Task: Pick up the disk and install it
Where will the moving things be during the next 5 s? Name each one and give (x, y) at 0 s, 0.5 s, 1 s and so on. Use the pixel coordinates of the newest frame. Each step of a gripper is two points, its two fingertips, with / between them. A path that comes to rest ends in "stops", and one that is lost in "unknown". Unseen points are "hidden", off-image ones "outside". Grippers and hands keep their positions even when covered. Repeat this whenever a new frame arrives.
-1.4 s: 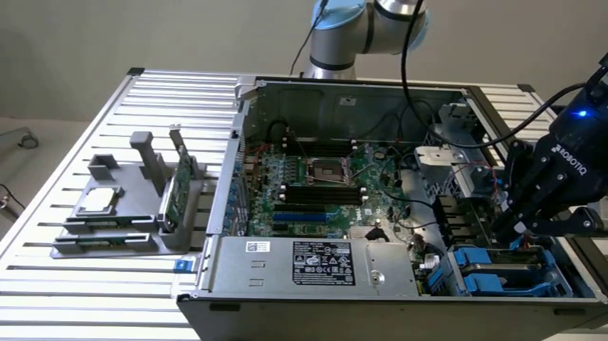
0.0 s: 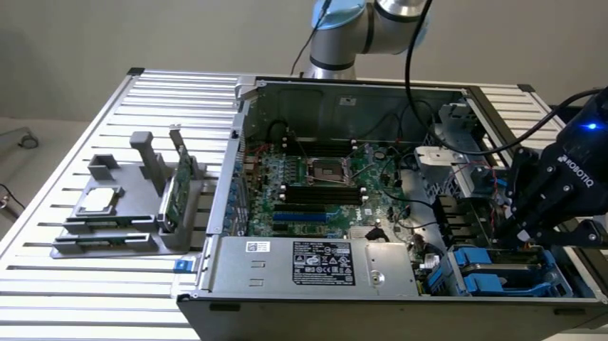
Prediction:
gripper: (507, 244)/(504, 239) (507, 245)/(504, 240) (507, 246)/(504, 241) (507, 247)/(504, 242) (507, 249)/(504, 244) (508, 251)/(505, 246) (508, 254)/(505, 249) (508, 256)/(505, 250) (508, 256)/(505, 250) (512, 261)/(503, 244) (517, 257)/(507, 240)

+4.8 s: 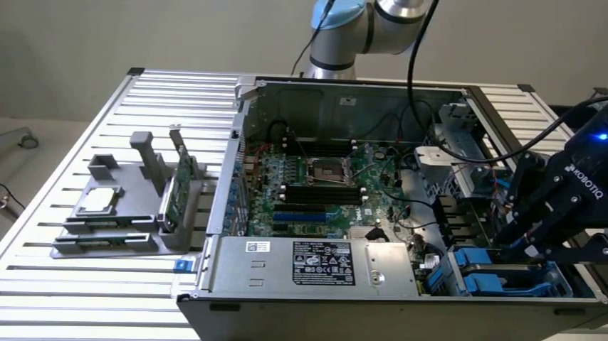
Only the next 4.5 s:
gripper: (514, 258)/(505, 242) (520, 256)/(510, 239) (525, 253)/(518, 240) (525, 246)/(524, 246) (523, 246)/(523, 246) (518, 247)/(517, 247) (506, 248)/(506, 248) (492, 248)/(492, 247) (482, 247)/(482, 246) (482, 247)/(482, 246)

